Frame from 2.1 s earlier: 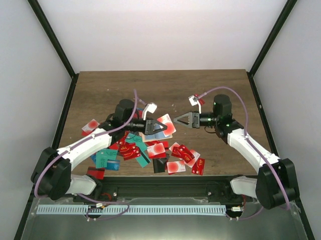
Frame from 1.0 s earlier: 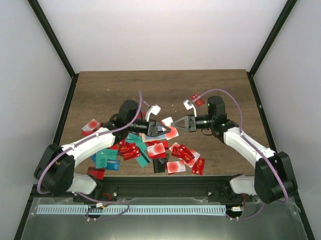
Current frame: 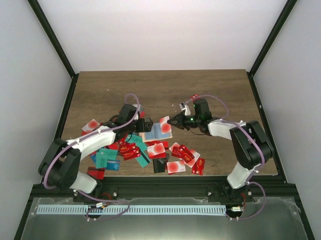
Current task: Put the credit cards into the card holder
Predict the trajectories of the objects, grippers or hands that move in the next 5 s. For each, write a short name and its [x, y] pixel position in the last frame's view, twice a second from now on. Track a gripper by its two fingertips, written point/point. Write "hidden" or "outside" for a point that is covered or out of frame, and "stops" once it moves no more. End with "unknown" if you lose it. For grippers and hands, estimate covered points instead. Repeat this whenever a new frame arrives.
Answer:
white card with red circles: [166, 125] [161, 125] [160, 127] [159, 129] [159, 130] [159, 130] [157, 132] [155, 133] [152, 134] stops
robot's left gripper: [137, 123]/[153, 123] [137, 131]/[148, 130] [138, 132]/[149, 132] [140, 133]/[148, 132] [141, 133]/[148, 132] [141, 133]/[147, 132] [141, 133]/[147, 132] [141, 133]/[147, 132] [141, 133]/[147, 133] [140, 134]/[146, 134] [140, 135]/[145, 134]
robot's right gripper: [168, 122]/[168, 122] [163, 122]/[163, 122] [161, 124]/[161, 124] [160, 126]/[160, 126] [160, 126]/[160, 126] [161, 128]/[161, 128] [159, 130]/[159, 130] [157, 130]/[157, 130] [154, 132]/[154, 132] [152, 132]/[155, 134] [158, 133]/[161, 134]

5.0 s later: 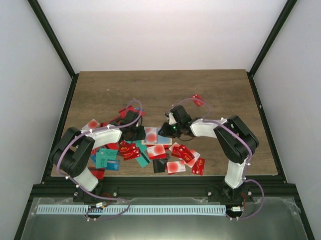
robot's left gripper: [139, 135]/[145, 134] [140, 135]/[145, 135] [140, 135]/[145, 135] [140, 135]/[145, 135] [137, 136]/[143, 135] [149, 139]/[157, 140] [176, 147]/[182, 150] [189, 148]/[195, 151] [193, 153]/[198, 155] [193, 155]/[198, 157] [196, 158]/[200, 160]
robot's right gripper: [158, 134]/[161, 134] [156, 133]/[157, 133] [156, 134]/[156, 134] [153, 134]/[155, 134] [152, 134]/[156, 133] [170, 146]/[181, 146] [187, 160]/[204, 166] [192, 168]/[208, 177] [195, 170]/[205, 178] [196, 174]/[200, 177] [195, 172]/[203, 178]

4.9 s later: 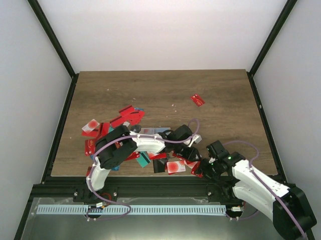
red VIP card: [199, 169] [200, 170] [199, 170] [201, 162] [197, 144] [189, 123] [168, 118] [160, 121] [158, 124] [157, 124] [155, 124]
robot's left gripper: [195, 157]/[200, 160] [197, 159]/[202, 161] [197, 159]/[202, 161] [195, 155]/[200, 157] [186, 140]/[193, 142] [156, 125]/[165, 126] [142, 122]/[147, 122] [147, 121]/[148, 122] [152, 124]/[152, 126] stops
robot's right gripper: [195, 172]/[203, 178] [197, 173]/[202, 177] [199, 174]/[201, 176] [200, 162]/[200, 162] [203, 152]/[203, 152] [190, 131]/[191, 131] [169, 125]/[169, 125] [165, 129]/[165, 128] [163, 132]/[163, 132] [162, 132]/[162, 131] [167, 127]/[171, 127]

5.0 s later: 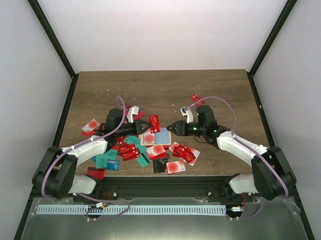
red VIP card: [154, 124] [153, 129] [153, 131] [152, 131] [153, 132] [153, 133] [154, 134] [155, 135] [154, 135] [153, 135] [151, 135]
robot's left gripper: [151, 125]/[152, 125] [151, 129]/[151, 129] [150, 131]/[150, 131] [150, 132]/[150, 132] [150, 132]/[150, 132] [150, 133]/[150, 133] [151, 134]/[151, 134] stops
robot's right gripper: [168, 128]/[172, 128] [168, 133]/[173, 134] [168, 135]/[173, 136] [168, 136]/[173, 137] stops

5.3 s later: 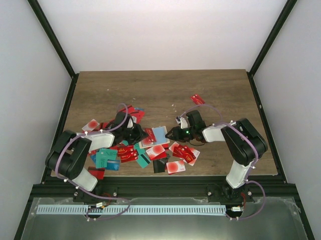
red VIP card: [150, 136] [152, 137] [153, 138] [154, 138] [155, 137] [155, 136] [157, 135] [159, 135] [158, 135] [156, 135] [154, 136]
robot's left gripper: [148, 135]/[148, 135] [148, 136]/[148, 136] [150, 138]/[150, 138] [151, 139]/[151, 138] [152, 137]/[152, 136] [152, 136]/[152, 135] [154, 135]/[154, 135] [156, 135]/[156, 135] [157, 135]/[158, 134] [153, 136]/[159, 133] [147, 137]/[157, 133]

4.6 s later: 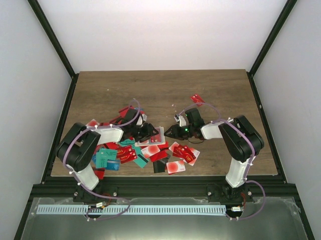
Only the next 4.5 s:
robot's left gripper: [152, 137]/[158, 133] [145, 137]/[155, 132] [144, 134]/[147, 134] [146, 138]/[147, 138] [147, 138]/[148, 137] [148, 138]/[148, 138] [150, 138]/[150, 138] [152, 138]/[152, 138] [148, 133]/[149, 133] [131, 133]/[135, 132]
robot's right gripper: [165, 135]/[169, 136] [165, 135]/[169, 136] [162, 134]/[166, 135] [159, 136]/[162, 138] [156, 136]/[160, 138] [155, 136]/[159, 138] [155, 136]/[159, 138] [156, 136]/[160, 138] [153, 134]/[157, 135] [137, 132]/[141, 133]

